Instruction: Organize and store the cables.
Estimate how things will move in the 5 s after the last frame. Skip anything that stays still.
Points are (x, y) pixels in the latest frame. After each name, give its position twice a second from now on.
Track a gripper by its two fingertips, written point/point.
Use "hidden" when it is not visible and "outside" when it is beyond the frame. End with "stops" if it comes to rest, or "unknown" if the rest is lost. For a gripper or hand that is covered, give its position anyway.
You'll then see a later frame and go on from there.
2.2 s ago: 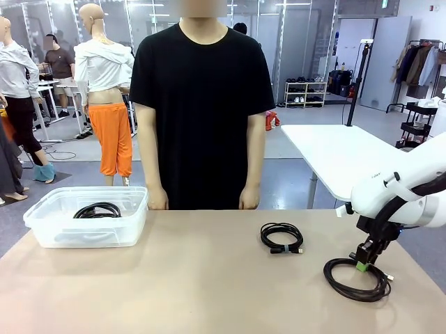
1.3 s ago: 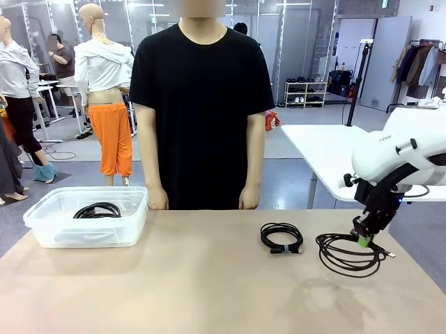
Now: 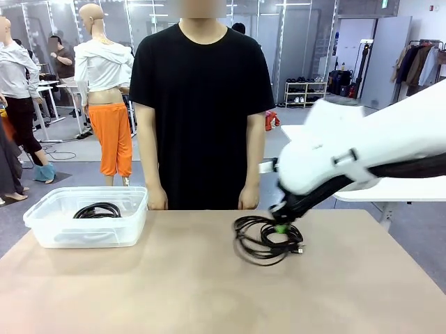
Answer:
large coiled black cable: (266, 241) (228, 260) (199, 278) (202, 285) stops
robot's left gripper: outside outside outside outside outside outside/(6, 207) (51, 221)/(64, 194) (120, 227)/(117, 201) (152, 227)/(142, 202) (154, 226)/(143, 202) (161, 228)/(149, 205)
robot's right gripper: (281, 230)/(277, 231) (235, 242)/(232, 244) (216, 259)/(212, 261) (226, 256)/(207, 266) (229, 253)/(204, 265) (247, 234)/(224, 245) (311, 220)/(296, 233) (367, 217)/(358, 234) (400, 224)/(403, 248) (402, 226)/(405, 252) (405, 223)/(409, 249)

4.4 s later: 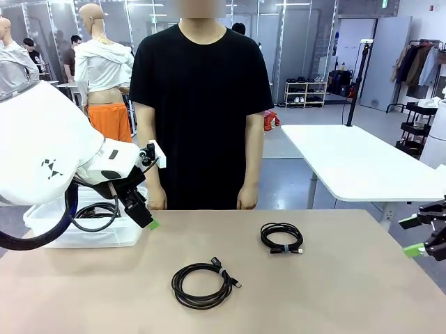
large coiled black cable: (203, 285) (203, 285) (203, 285) (203, 285) (203, 285) (203, 285) (203, 285) (201, 281) (199, 277) (195, 269) (176, 223)
robot's left gripper: (154, 225)/(143, 202) (155, 227)/(144, 203) (191, 230)/(171, 212) (222, 235)/(195, 220) (238, 246)/(207, 235) (247, 258)/(213, 254) (245, 269)/(213, 271) (228, 276)/(222, 276) (222, 275)/(222, 275) (224, 270)/(219, 270) (205, 222)/(200, 222)
robot's right gripper: (402, 227)/(405, 252) (402, 225)/(406, 251) (436, 224)/(444, 253) (430, 224)/(439, 254) stops

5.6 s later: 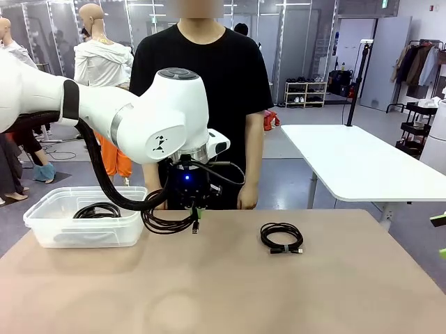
large coiled black cable: (169, 212) (141, 195) (74, 188) (63, 200) (75, 207) (88, 215) stops
robot's left gripper: (200, 214)/(195, 214) (173, 202)/(169, 201) (103, 193)/(99, 192) (90, 202)/(86, 201) (102, 206)/(98, 206) (111, 214)/(99, 213) (116, 208)/(96, 208) (117, 202)/(91, 202) (117, 205)/(91, 205) (118, 204)/(92, 204) (111, 186)/(87, 186)

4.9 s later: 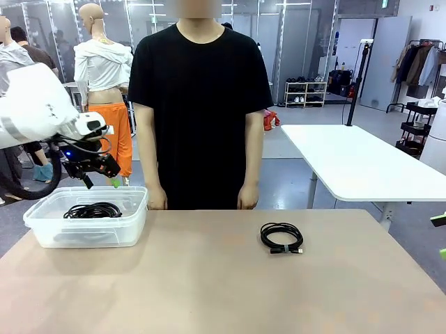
robot's left gripper: (115, 186)/(91, 186) (64, 208)/(51, 201) (20, 234)/(19, 215) stops
robot's right gripper: (433, 224)/(442, 254) (432, 224)/(442, 254) (432, 224)/(442, 254) (432, 224)/(442, 254) (426, 221)/(436, 251) (337, 205)/(345, 230) (300, 218)/(310, 239) (289, 231)/(295, 251) (284, 239)/(291, 259) (288, 253)/(289, 254) (287, 250)/(289, 255)

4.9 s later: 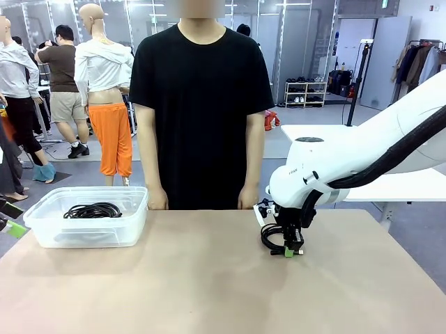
small coiled black cable: (282, 239) (280, 229) (251, 236) (224, 252) (209, 267) (205, 273) stops
robot's left gripper: (20, 234)/(19, 216) (20, 234)/(19, 216) (20, 234)/(19, 216) (20, 234)/(19, 216) (20, 234)/(19, 216) (20, 234)/(19, 216) (35, 238)/(37, 217) (86, 251)/(88, 225) (160, 280)/(155, 249) (202, 289)/(197, 257) (207, 295)/(207, 263)
robot's right gripper: (288, 250)/(290, 256) (285, 242)/(286, 244) (263, 244)/(264, 248) (222, 264)/(223, 268) (210, 286)/(211, 290) (205, 277)/(204, 296) (220, 258)/(216, 281) (273, 233)/(267, 255) (352, 226)/(350, 248) (411, 227)/(412, 250) (428, 227)/(429, 250)

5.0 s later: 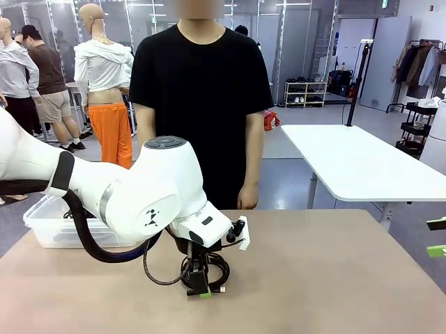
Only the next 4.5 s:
small coiled black cable: (205, 273) (205, 273) (205, 273) (205, 273) (205, 273) (203, 269) (202, 266) (202, 263) (184, 240) (146, 208)
robot's left gripper: (207, 295)/(207, 263) (207, 294)/(208, 261) (203, 302)/(203, 271) (206, 301)/(206, 278) (211, 298)/(210, 286) (207, 292)/(207, 287) (208, 278)/(208, 273) (207, 282)/(207, 277) (188, 265)/(189, 260) (148, 225)/(148, 221)

